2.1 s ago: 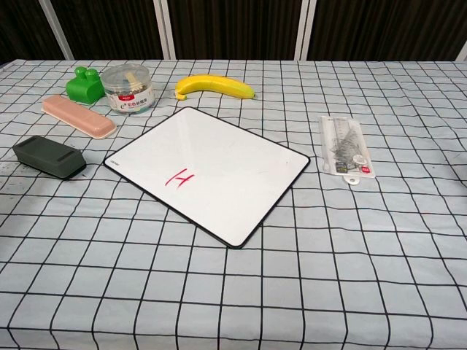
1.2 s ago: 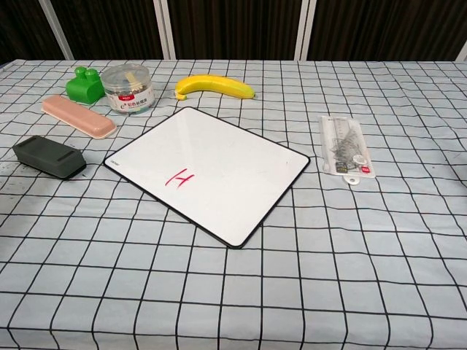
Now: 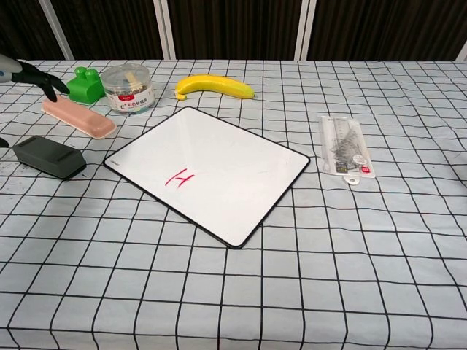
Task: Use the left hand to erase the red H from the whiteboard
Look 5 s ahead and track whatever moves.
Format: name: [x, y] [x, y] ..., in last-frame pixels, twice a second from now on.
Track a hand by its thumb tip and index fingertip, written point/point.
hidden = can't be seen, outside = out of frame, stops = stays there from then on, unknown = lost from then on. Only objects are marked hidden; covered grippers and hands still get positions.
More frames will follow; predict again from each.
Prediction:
dark gray whiteboard eraser: [50, 157] [50, 157] [50, 157] [50, 157] [50, 157] [50, 157] [50, 155] [59, 142] [100, 116] [168, 130] [194, 152]
left robot hand: [8, 145]/[55, 101] [26, 161]/[61, 130] [31, 161]/[60, 134] [36, 166]/[61, 141] [38, 166]/[58, 143] [39, 164]/[58, 143] [40, 163]/[58, 142] [49, 149]/[65, 128] [88, 124]/[106, 100] [155, 138]/[176, 114] [181, 160]/[201, 136]

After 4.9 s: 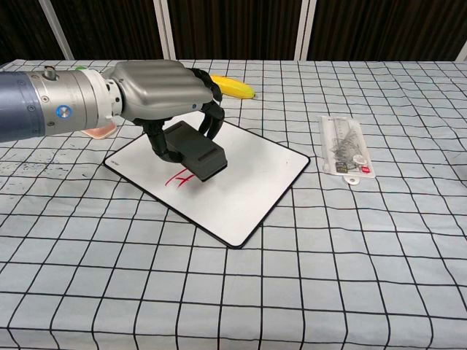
dark gray whiteboard eraser: [193, 151] [194, 158] [188, 165] [180, 168] [172, 168] [190, 155] [180, 147] [113, 123] [47, 130] [38, 149] [41, 158]
left robot hand: [181, 158]/[201, 134] [183, 166]/[201, 143] [177, 172]/[196, 150] [169, 175]/[189, 152] [162, 175]/[182, 152] [180, 162]/[198, 140] [169, 155]/[186, 132] [101, 132]/[118, 107] [36, 139]/[52, 113] [27, 158]/[43, 133] [28, 169]/[54, 133]

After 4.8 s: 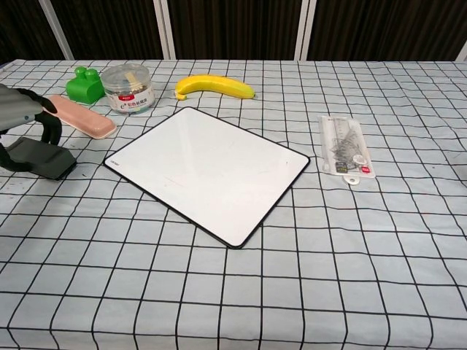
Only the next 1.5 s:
left robot hand: [30, 167]/[45, 143] [26, 171]/[69, 117] outside outside

